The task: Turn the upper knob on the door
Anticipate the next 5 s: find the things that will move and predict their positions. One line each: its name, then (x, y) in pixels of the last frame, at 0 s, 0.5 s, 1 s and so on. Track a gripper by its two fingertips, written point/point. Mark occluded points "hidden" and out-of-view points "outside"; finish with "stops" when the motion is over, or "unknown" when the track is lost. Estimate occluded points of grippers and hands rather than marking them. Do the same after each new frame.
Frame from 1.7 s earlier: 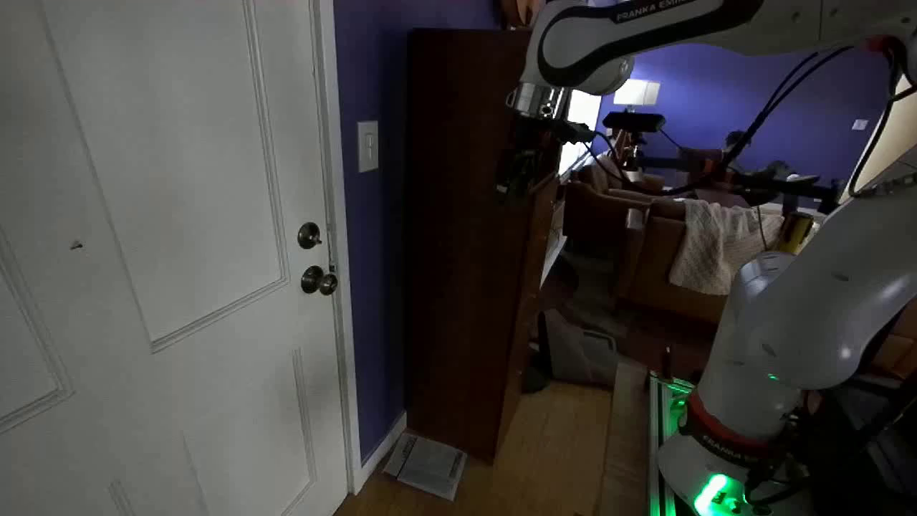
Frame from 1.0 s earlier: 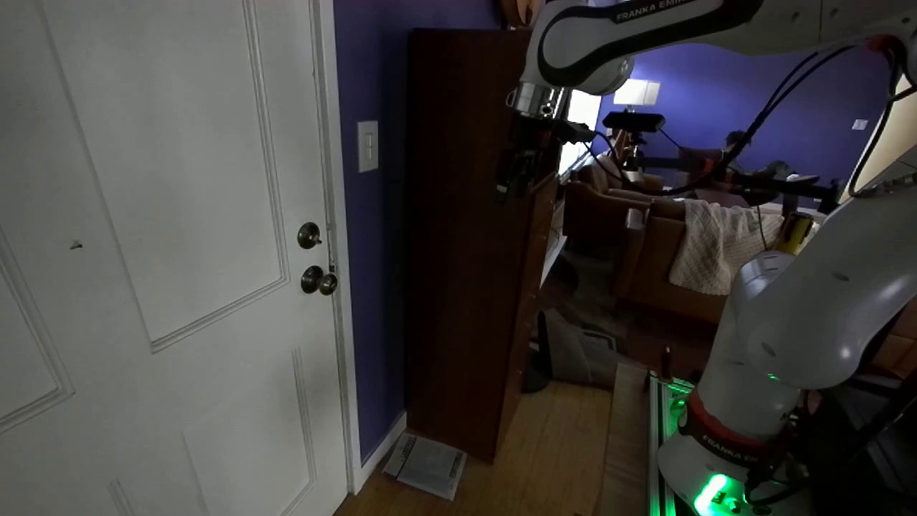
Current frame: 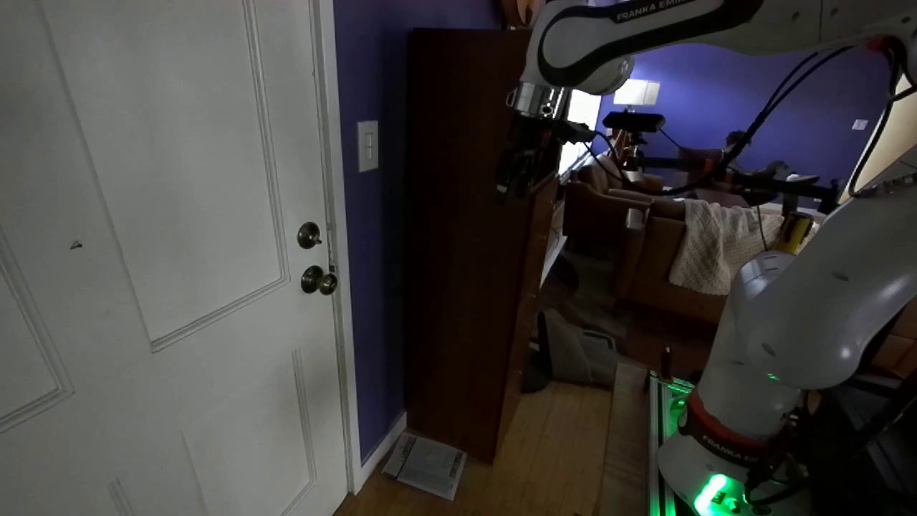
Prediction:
gripper: (519, 198)/(501, 204) (519, 198)/(501, 204) (488, 195)/(473, 205) (425, 195)/(411, 218) (413, 199)/(401, 229) (409, 200)/(395, 230) (383, 213)/(371, 247) (358, 219)/(346, 253) (337, 224)/(328, 247) (322, 227)/(315, 245) (317, 235)/(314, 240)

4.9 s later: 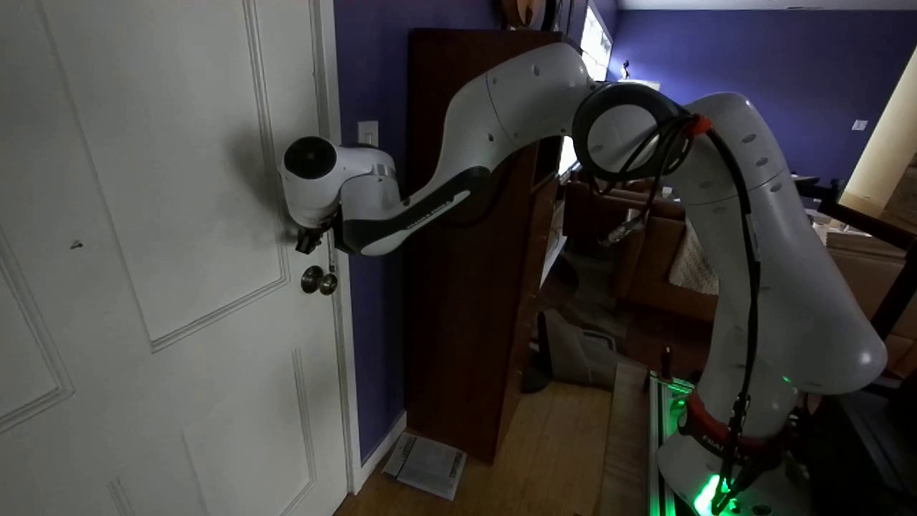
gripper: (317, 233)/(314, 241) (317, 236)/(314, 241) (319, 238)/(315, 241) (320, 241)/(316, 242) (337, 252)/(333, 251) (338, 249)/(330, 248) (329, 230)/(321, 232) (321, 228)/(321, 228) (316, 231)/(316, 231) stops

